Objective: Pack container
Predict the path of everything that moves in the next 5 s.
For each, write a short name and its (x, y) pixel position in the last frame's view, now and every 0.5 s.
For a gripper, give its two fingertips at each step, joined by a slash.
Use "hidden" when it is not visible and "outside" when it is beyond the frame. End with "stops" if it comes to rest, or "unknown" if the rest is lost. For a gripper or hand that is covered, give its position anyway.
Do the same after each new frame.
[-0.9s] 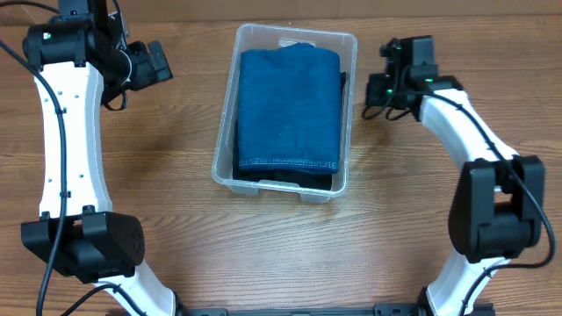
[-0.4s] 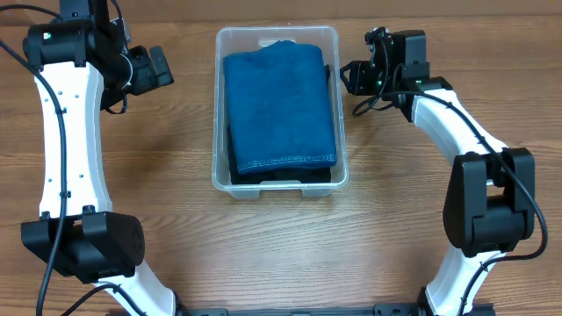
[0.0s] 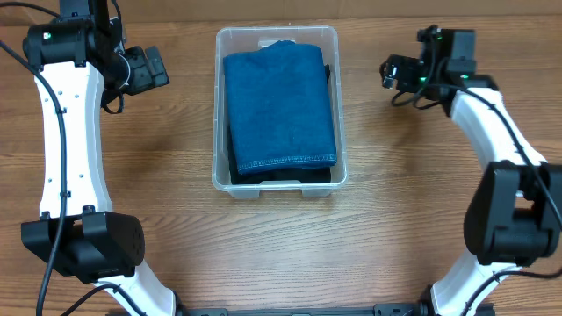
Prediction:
robot's left gripper: (119, 95)/(164, 77) (120, 91)/(167, 79) (125, 140)/(176, 133) (152, 200)/(197, 193) (158, 206)/(201, 198) (162, 210)/(203, 202) (162, 211)/(203, 202) (162, 211)/(203, 202) (162, 211)/(203, 202) (128, 168)/(180, 169) (138, 172)/(190, 175)
robot's right gripper: (381, 71)/(416, 77) (412, 79)/(457, 88) (426, 154)/(476, 164) (428, 200)/(480, 209) (429, 201)/(481, 210) (414, 188)/(463, 186) (406, 174)/(453, 170) (402, 178)/(447, 175) stops

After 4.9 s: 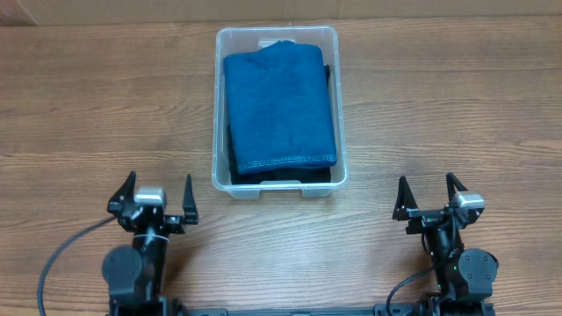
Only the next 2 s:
robot's left gripper: (137, 173)/(188, 176) (151, 184)/(199, 187) stops

